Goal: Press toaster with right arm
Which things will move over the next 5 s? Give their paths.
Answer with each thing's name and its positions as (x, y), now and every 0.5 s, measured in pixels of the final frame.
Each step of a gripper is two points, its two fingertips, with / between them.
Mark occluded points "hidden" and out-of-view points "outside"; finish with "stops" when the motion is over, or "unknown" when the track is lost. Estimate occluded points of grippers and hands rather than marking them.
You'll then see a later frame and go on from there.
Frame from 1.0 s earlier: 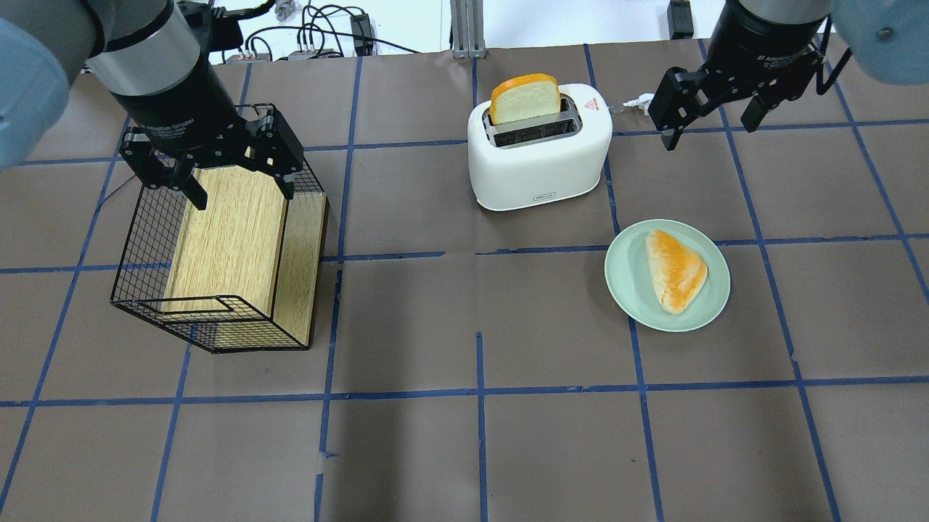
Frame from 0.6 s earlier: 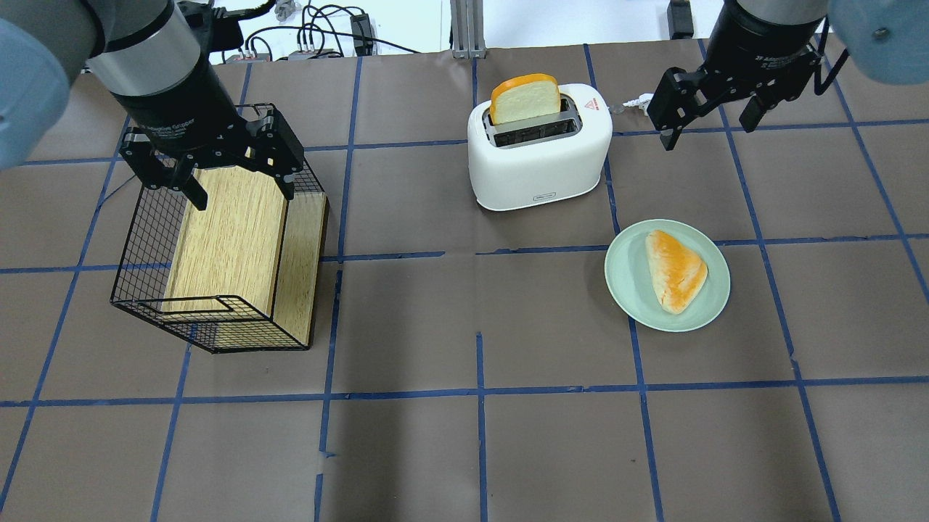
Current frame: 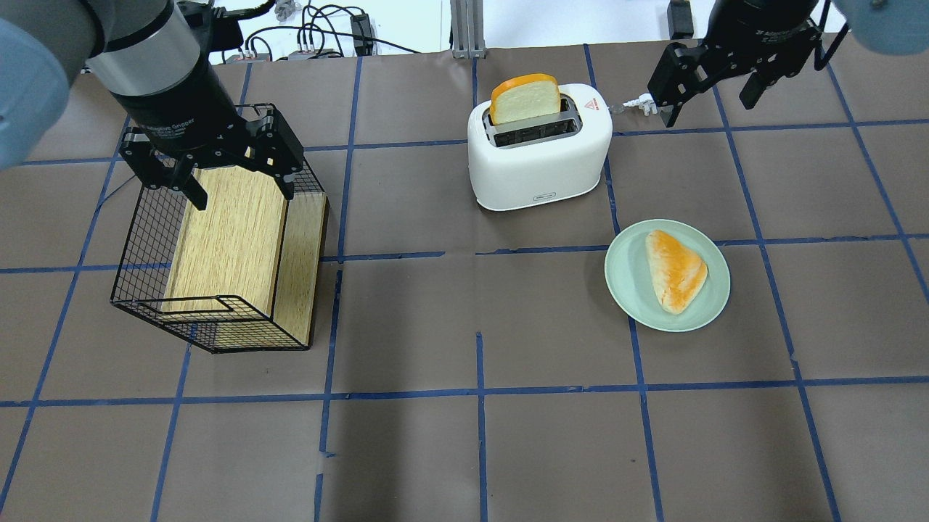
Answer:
right gripper: (668, 125)/(746, 106) (682, 106)/(751, 95) (687, 82)/(715, 80) (680, 64)/(684, 64) (658, 78)/(662, 79) (636, 92)/(640, 93) (620, 101)/(624, 103) (613, 108)/(618, 111) (611, 116)/(615, 119) stops

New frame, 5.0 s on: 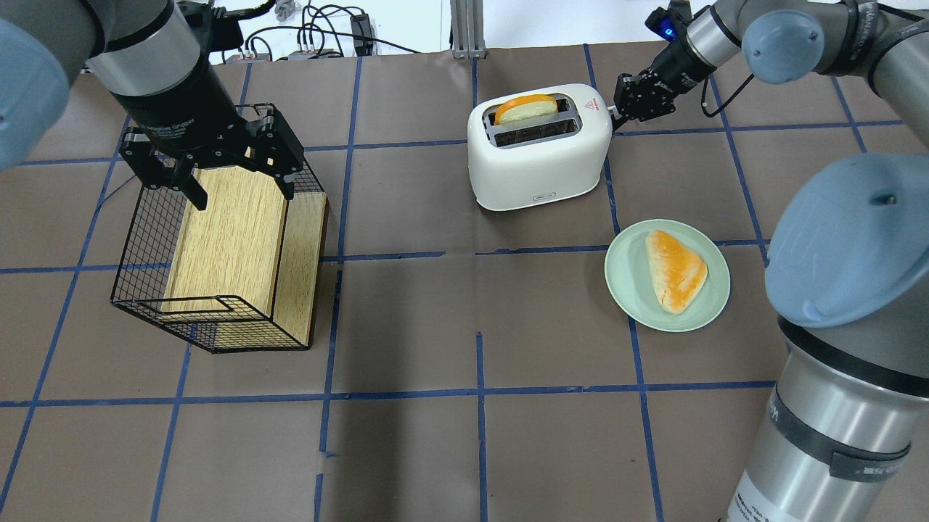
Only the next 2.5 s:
right gripper: (610, 125)/(614, 128) (624, 97)/(628, 100) (635, 39)/(639, 41) (634, 34)/(701, 12) (662, 126)/(737, 103) (679, 152)/(758, 130)

